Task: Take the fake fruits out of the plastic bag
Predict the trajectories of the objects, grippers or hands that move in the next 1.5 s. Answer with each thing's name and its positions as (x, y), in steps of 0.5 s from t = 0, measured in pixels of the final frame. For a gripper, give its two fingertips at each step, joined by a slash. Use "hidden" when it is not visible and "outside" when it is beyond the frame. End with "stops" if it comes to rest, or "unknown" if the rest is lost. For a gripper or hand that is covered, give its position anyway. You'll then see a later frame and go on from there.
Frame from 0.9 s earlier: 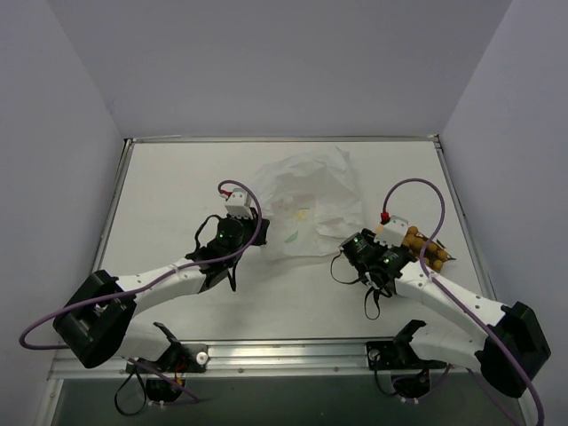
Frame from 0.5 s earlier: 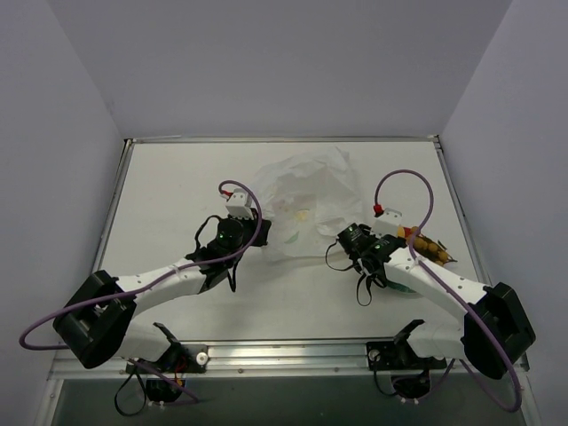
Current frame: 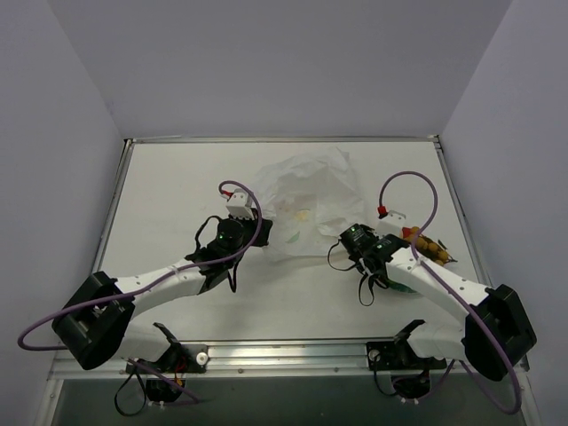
robot's left gripper: (273, 221)/(273, 221) (272, 220)/(272, 220) (266, 218)/(280, 219) (245, 191)/(271, 192)
robot's right gripper: (366, 255)/(391, 266) (364, 250)/(391, 262) (344, 221)/(362, 226) (373, 202)/(398, 209)

